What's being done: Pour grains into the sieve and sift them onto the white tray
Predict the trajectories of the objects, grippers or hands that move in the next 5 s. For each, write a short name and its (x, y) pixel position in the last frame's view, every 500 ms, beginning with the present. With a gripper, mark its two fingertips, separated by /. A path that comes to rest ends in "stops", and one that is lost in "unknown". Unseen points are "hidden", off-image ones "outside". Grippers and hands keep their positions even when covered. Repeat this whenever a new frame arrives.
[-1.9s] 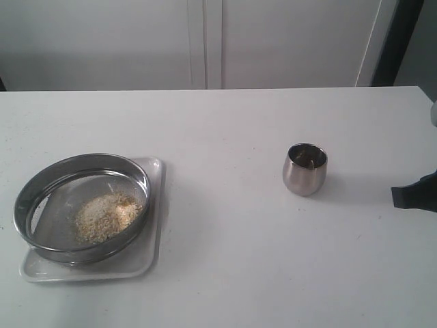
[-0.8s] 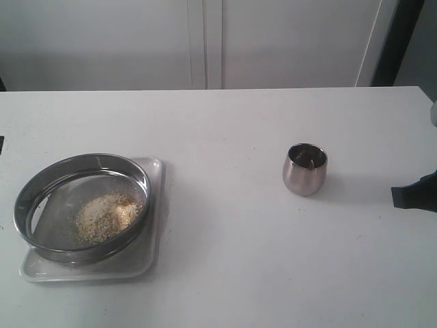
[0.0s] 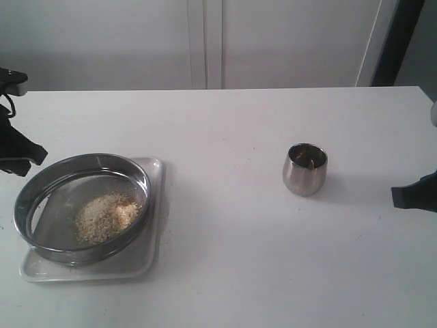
round metal sieve: (83, 208) (83, 208) (83, 208) (83, 208) (83, 208) (83, 205) (84, 201) (84, 198) (81, 189) (67, 181) (69, 182)
robot's left gripper: (12, 163)/(27, 166) outside/(29, 177) (10, 169)/(44, 167) (17, 182)/(50, 180) (21, 192)/(53, 190) (24, 191)/(51, 188) (32, 189)/(42, 188) (32, 191)/(42, 190) (32, 181)/(41, 179) (4, 177)/(13, 175) (15, 172)/(23, 171)

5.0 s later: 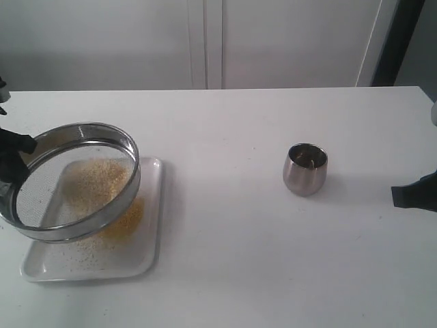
round metal sieve: (69, 182) (69, 176) (72, 176) (66, 184) (69, 204) (72, 193) (75, 182) (78, 172) (75, 170) (65, 174) (70, 184)
robot's left gripper: (15, 172)/(23, 171) (16, 173)/(25, 171) (25, 171)/(31, 170) (13, 179)/(20, 178) (16, 194)/(22, 194) (12, 189)/(18, 189) (16, 168)/(22, 168) (26, 182)/(33, 182) (35, 171)/(41, 172) (21, 170)/(27, 169) (37, 173)/(43, 173)

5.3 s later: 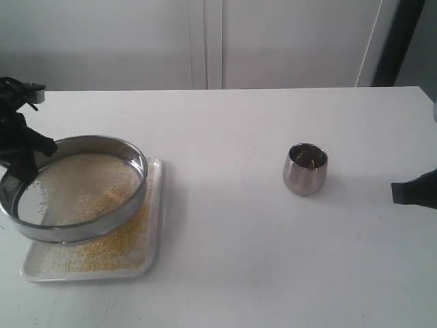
round metal sieve: (73, 189) (75, 162) (77, 178) (87, 154) (82, 164) (77, 174) (73, 184) (69, 194) (72, 188) (82, 168) (82, 172)
robot's left gripper: (27, 167)/(33, 168) (32, 160)/(38, 160) (29, 147)/(35, 147) (36, 132)/(42, 132) (34, 146)/(40, 147) (26, 151)/(32, 151) (9, 147)/(15, 146) (11, 155)/(17, 154) (16, 167)/(23, 167) (15, 162)/(21, 162) (25, 156)/(31, 156)

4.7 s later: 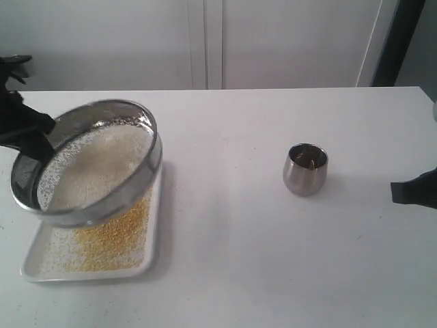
round metal sieve: (86, 164) (79, 177) (80, 197) (69, 172) (77, 197) (80, 168) (66, 174) (70, 186) (101, 204) (85, 195) (97, 204)
robot's left gripper: (50, 154)/(55, 155) (29, 163)/(35, 163) (31, 155)/(37, 156) (14, 160)/(20, 160) (31, 173)/(37, 174) (34, 166)/(40, 165) (20, 172)/(27, 172) (50, 184)/(56, 184) (50, 180)/(56, 180) (37, 177)/(43, 177) (21, 170)/(27, 170)

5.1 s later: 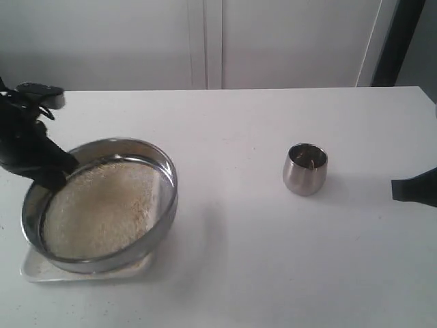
round metal sieve: (99, 206) (67, 198) (51, 203) (57, 211) (69, 212) (73, 179) (66, 202) (74, 216) (127, 207) (190, 210) (220, 215)
robot's left gripper: (50, 182)/(56, 182) outside/(1, 173) outside (3, 155)/(10, 155) (13, 177)/(20, 177) (24, 185)/(30, 186) (8, 165)/(15, 165) (11, 188)/(17, 188) (99, 165)/(105, 166) (164, 175)/(169, 177) (181, 176)/(186, 178)

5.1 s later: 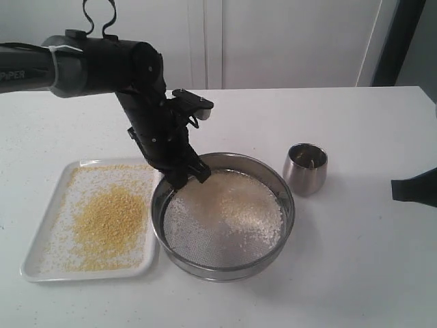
round metal sieve: (223, 216) (234, 214) (237, 221) stops
robot's left gripper: (181, 177)/(186, 179) (192, 179)/(197, 181) (189, 178)/(217, 187) (188, 170)/(207, 176) (178, 149)/(180, 149) (121, 148)/(124, 148) (89, 159)/(92, 160) (50, 185)/(53, 186) (47, 185)/(50, 186) outside outside

